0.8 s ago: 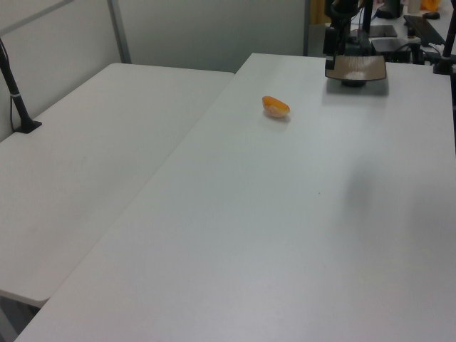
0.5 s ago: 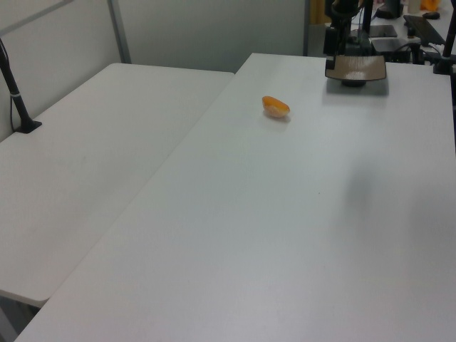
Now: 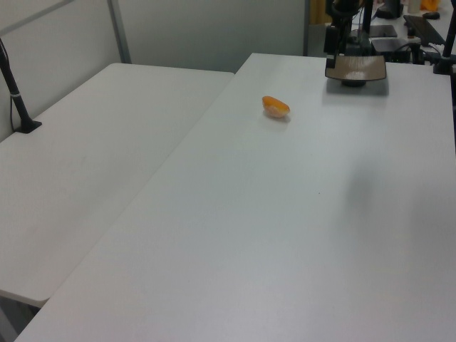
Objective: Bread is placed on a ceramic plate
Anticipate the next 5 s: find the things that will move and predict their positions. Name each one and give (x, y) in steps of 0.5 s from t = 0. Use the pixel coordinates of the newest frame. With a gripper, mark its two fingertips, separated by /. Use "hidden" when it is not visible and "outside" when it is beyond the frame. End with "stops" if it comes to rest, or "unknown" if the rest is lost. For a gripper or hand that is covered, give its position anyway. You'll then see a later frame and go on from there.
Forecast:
orange bread roll: (276, 107) (276, 107) (276, 107) (276, 107) (276, 107) (276, 107) (276, 107) (276, 107) (276, 107) (275, 105) (281, 80)
gripper: (340, 54)/(331, 67) (336, 50)/(322, 61) (332, 38)/(314, 47) (316, 45)/(295, 51) (300, 68)/(278, 74) (286, 82)/(266, 88) (286, 89)/(266, 96) (287, 98)/(268, 106) (285, 103)/(269, 110) (280, 104)/(270, 108) (280, 82)/(271, 86)

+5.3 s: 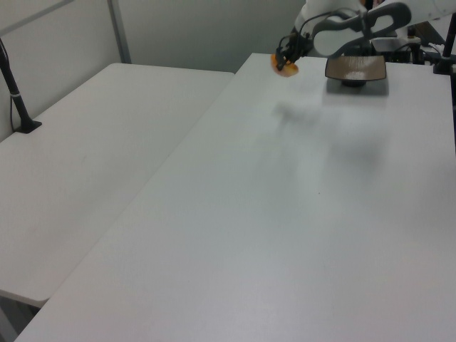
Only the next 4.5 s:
orange bread roll: (284, 66) (316, 52) (340, 55) (356, 70) (357, 68) (353, 70) stops
gripper: (290, 65)/(280, 68) (321, 50)/(311, 54) (346, 51)/(336, 57) (352, 53)/(335, 64) (351, 49)/(334, 60) (362, 37)/(344, 48) (374, 28)/(362, 39) (365, 31)/(354, 43) (349, 47)/(337, 60) (343, 55)/(332, 69)

